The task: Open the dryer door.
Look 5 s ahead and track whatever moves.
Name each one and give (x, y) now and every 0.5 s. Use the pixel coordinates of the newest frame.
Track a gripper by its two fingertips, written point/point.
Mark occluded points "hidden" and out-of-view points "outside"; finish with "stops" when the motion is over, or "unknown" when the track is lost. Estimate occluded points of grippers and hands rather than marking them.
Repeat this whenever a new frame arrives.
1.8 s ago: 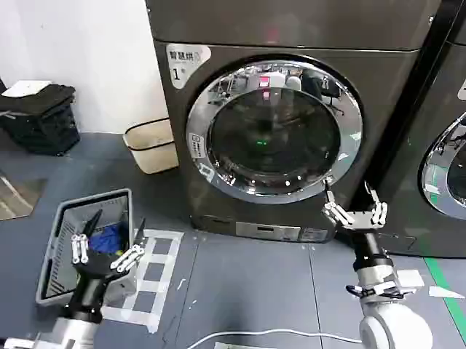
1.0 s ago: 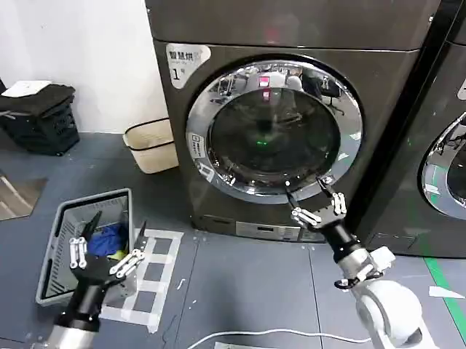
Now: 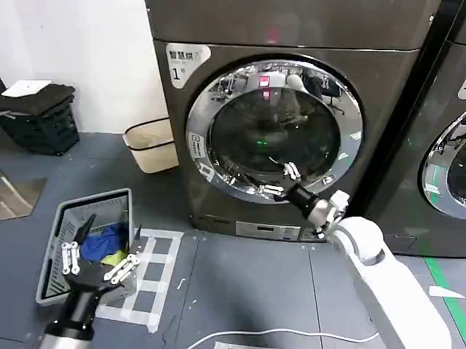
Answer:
left gripper: (95, 214)/(141, 224) (93, 214)/(139, 225) (91, 215)/(138, 226) (90, 215)/(137, 226) (88, 215)/(135, 226) (87, 215)/(134, 226) (86, 215)/(134, 226) (87, 215)/(135, 226) (86, 215)/(135, 226) (84, 215)/(132, 226) (82, 215)/(130, 225)
right gripper: (245, 176)/(269, 157) (231, 171)/(253, 151) (217, 165)/(237, 144) (209, 163)/(228, 143) (202, 161)/(221, 142) (195, 159)/(214, 141) (191, 159)/(210, 140) (187, 155)/(208, 139) (185, 153)/(206, 138) (182, 163)/(202, 143) (179, 172)/(199, 147)

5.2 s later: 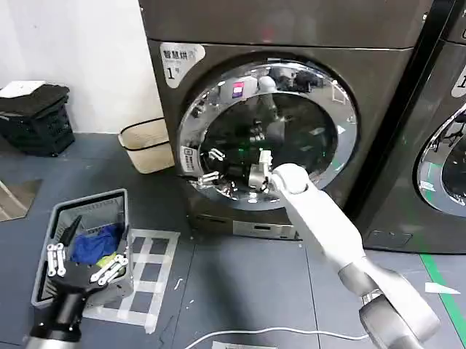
round chrome-rimmed dryer door: (268, 136) (269, 142) (274, 149) (279, 157) (275, 160) (276, 162) (277, 164) (277, 164) (277, 164) (278, 165) (286, 172)
left gripper: (81, 215)/(129, 225) (83, 215)/(131, 225) (84, 215)/(133, 226) (86, 215)/(133, 226) (90, 214)/(135, 227) (93, 211)/(136, 224) (99, 197)/(139, 210) (125, 174)/(157, 190) (150, 160)/(177, 183) (175, 157)/(198, 191) (205, 160)/(225, 200)
right gripper: (178, 175)/(197, 149) (187, 194)/(202, 165) (202, 213)/(209, 180) (229, 230)/(220, 194) (241, 243)/(226, 207) (249, 257)/(234, 219) (269, 278)/(258, 229) (312, 309)/(301, 254) (366, 333)/(358, 277) (432, 343)/(423, 293) outside

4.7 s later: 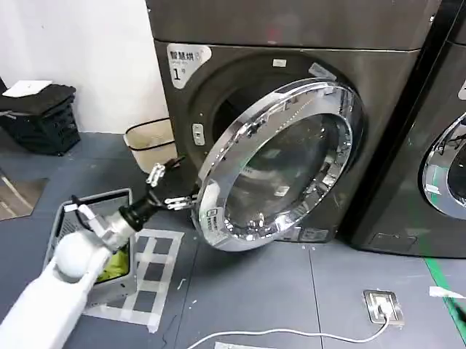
round chrome-rimmed dryer door: (278, 165) (291, 177) (303, 189) (351, 207) (405, 225) (417, 222) (428, 218) (432, 213) stops
left gripper: (185, 156)/(206, 193) (218, 162)/(237, 205) (252, 169)/(268, 216) (301, 180)/(317, 224) (348, 190)/(368, 229) (365, 184)/(383, 222) (376, 178)/(393, 213) (366, 169)/(384, 199) (338, 189)/(358, 223) (324, 204)/(346, 241) (387, 214)/(406, 256)

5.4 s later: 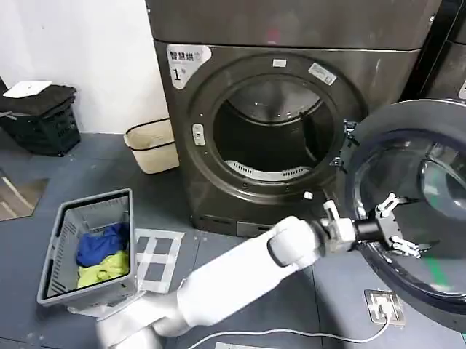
round chrome-rimmed dryer door: (432, 213) (433, 205) (435, 198) (434, 193) (433, 188) stops
left gripper: (419, 200)/(439, 242) (398, 190)/(418, 228) (382, 182)/(403, 217) (392, 182)/(416, 216) (402, 182)/(430, 215) (314, 182)/(343, 209) (182, 195)/(209, 203) (126, 220)/(149, 224) (105, 236)/(124, 245) (93, 244)/(116, 239) (81, 252)/(108, 232)

